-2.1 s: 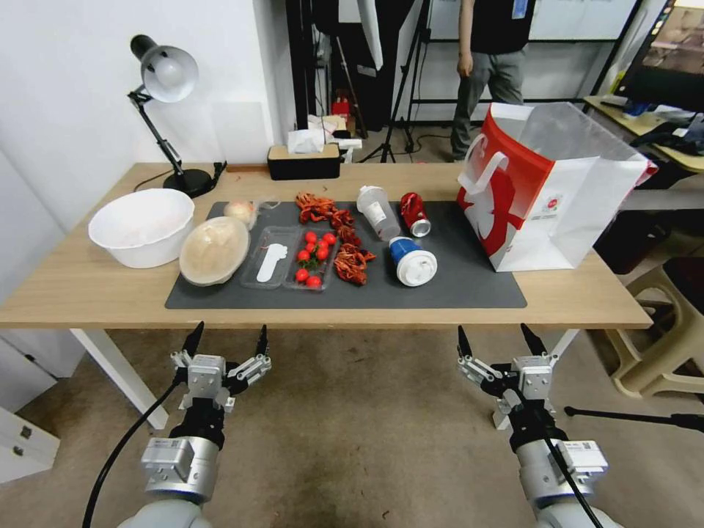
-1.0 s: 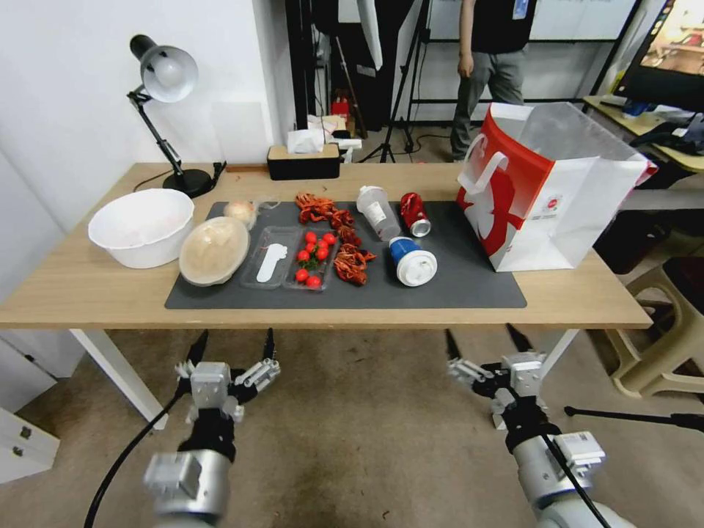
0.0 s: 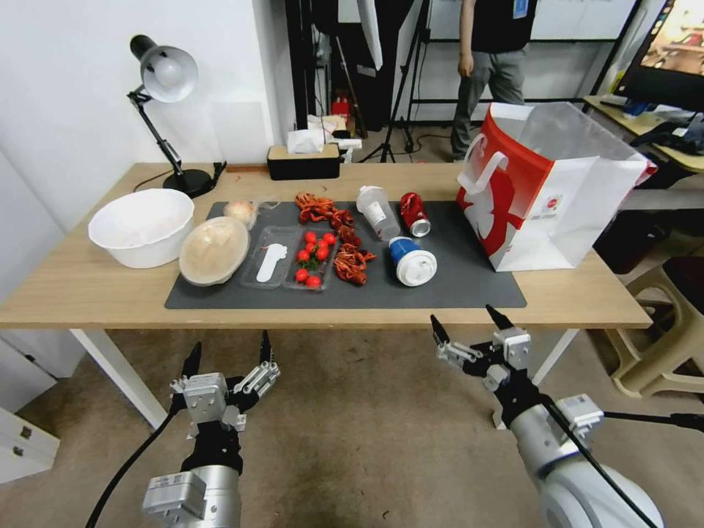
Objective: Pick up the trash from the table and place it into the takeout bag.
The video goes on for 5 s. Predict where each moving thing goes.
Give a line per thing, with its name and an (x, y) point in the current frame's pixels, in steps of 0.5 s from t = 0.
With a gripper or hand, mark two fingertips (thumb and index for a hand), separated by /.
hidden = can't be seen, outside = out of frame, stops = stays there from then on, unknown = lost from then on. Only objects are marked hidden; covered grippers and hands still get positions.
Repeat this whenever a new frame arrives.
blue paper cup with white lid: (411, 261) (411, 261) (411, 261) (411, 261) (411, 261) (411, 261) (410, 259) (452, 174) (548, 91) hidden hidden
human hand on the left: (471, 73)/(466, 77) (472, 72)/(467, 77) (472, 72)/(468, 76) (473, 71)/(469, 76) (472, 72)/(467, 76) (471, 73)/(466, 77) (471, 73)/(466, 77) (462, 53)/(458, 58) outside outside outside
robot's left gripper: (203, 344)/(266, 332) (206, 349)/(269, 338) (204, 350)/(267, 338) (200, 354)/(263, 341) (197, 353)/(260, 340) (195, 352)/(259, 339) (196, 352)/(260, 337) (194, 351)/(259, 337) (188, 351)/(253, 335) stops
robot's right gripper: (488, 302)/(434, 311) (482, 262)/(433, 268) (458, 233)/(413, 236) (434, 237)/(392, 242) (436, 251)/(393, 256) (434, 261)/(392, 264) (429, 263)/(398, 265) (450, 218)/(417, 220) (571, 101)/(530, 99) (584, 115)/(528, 111) (548, 104)/(495, 100)

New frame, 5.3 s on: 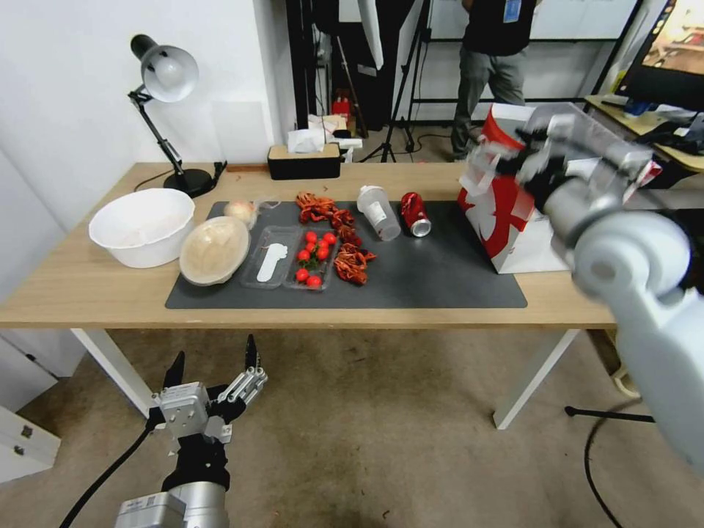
crushed red soda can: (415, 214) (415, 214) (415, 214) (415, 214) (415, 214) (415, 214) (415, 214) (415, 214) (415, 214) (415, 213) (417, 198)
robot's right gripper: (527, 114)/(474, 114) (503, 216)/(451, 221) (507, 270)/(455, 273) (479, 248)/(431, 251) (461, 211)/(417, 210) (451, 198)/(409, 196) (440, 200)/(400, 202) (441, 214)/(403, 216) (437, 216)/(401, 217) (429, 217)/(406, 217) (429, 206)/(409, 206)

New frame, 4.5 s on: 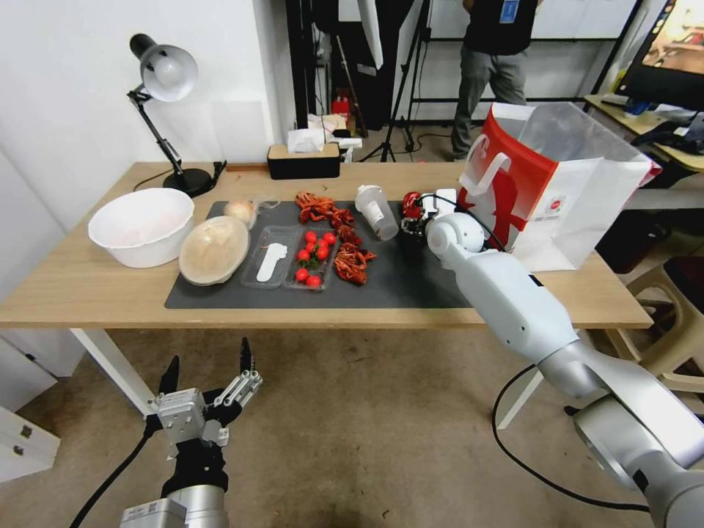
crushed red soda can: (415, 213) (417, 198) (445, 80) (533, 74) hidden hidden hidden hidden hidden hidden hidden
robot's right gripper: (429, 217)/(406, 217) (429, 206)/(409, 206) (465, 92)/(439, 92) (560, 96)/(529, 94) (566, 111)/(511, 107) (538, 110)/(483, 109) (508, 167)/(454, 170) (497, 268)/(444, 273) (480, 277)/(431, 280) (429, 206)/(386, 208) (409, 192)/(369, 195)

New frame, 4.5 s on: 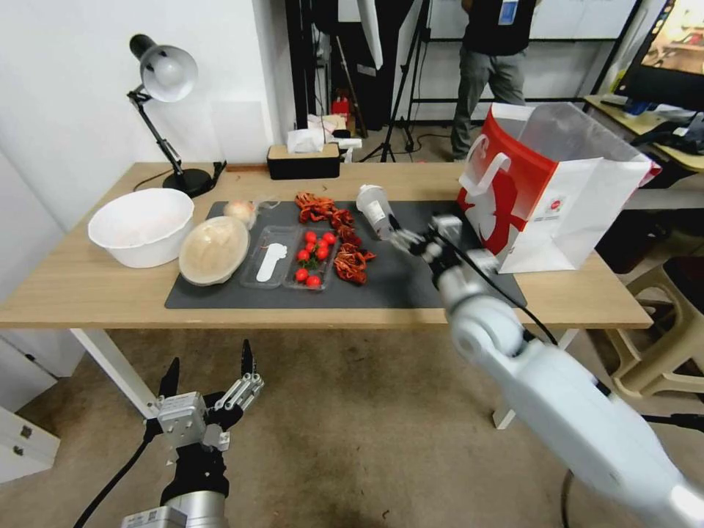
clear plastic cup with white lid: (377, 212) (377, 212) (377, 212) (377, 212) (379, 209) (400, 185) (491, 128) (563, 84) hidden hidden hidden
robot's right gripper: (429, 206)/(386, 208) (409, 192)/(369, 195) (403, 195)/(365, 197) (395, 205)/(363, 207) (386, 218)/(371, 220) (390, 180)/(386, 181) (498, 86)/(497, 86) (564, 98)/(555, 98) (569, 109)/(529, 107) (563, 102)/(506, 100) (514, 143)/(459, 147)

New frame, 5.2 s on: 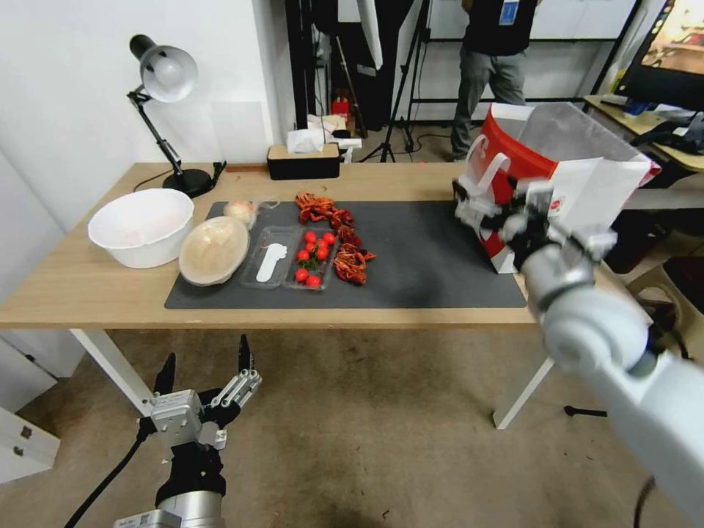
beige disposable bowl: (215, 251) (215, 251) (215, 251) (215, 251) (215, 251) (215, 251) (218, 249) (223, 248) (238, 232) (247, 180) (286, 135)
robot's left gripper: (176, 354)/(244, 336) (177, 349)/(243, 332) (148, 330)/(215, 314) (153, 305)/(204, 288) (174, 279)/(210, 257) (184, 284)/(215, 256) (194, 283)/(219, 253) (206, 271)/(215, 260) (214, 263)/(214, 263) (208, 194)/(209, 194) (240, 145)/(240, 145)
robot's right gripper: (511, 186)/(457, 190) (506, 275)/(453, 276) (479, 284)/(430, 289) (475, 282)/(425, 288) (479, 282)/(429, 288) (483, 282)/(433, 288) (486, 283)/(435, 289) stops

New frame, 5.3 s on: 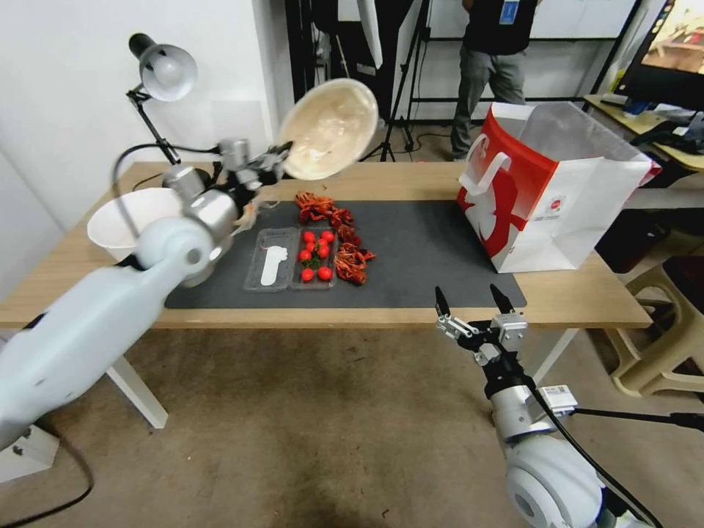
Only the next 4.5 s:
beige disposable bowl: (328, 129) (401, 112) (473, 101) (544, 90) hidden hidden hidden hidden hidden hidden
robot's left gripper: (293, 141)/(293, 141) (368, 118)/(368, 118) (447, 77)/(447, 77) (531, 58)/(532, 58) (522, 73)/(536, 82) (478, 78)/(517, 101) (415, 119)/(461, 142) (322, 158)/(366, 176) (220, 222)/(271, 229) (186, 268)/(242, 267)
robot's right gripper: (492, 284)/(439, 287) (492, 286)/(440, 287) (498, 288)/(445, 289) (501, 291)/(448, 291) (501, 293)/(447, 294) (512, 298)/(457, 298) (520, 306)/(464, 305) (519, 305)/(463, 304) (514, 304)/(457, 304) (512, 305)/(455, 305)

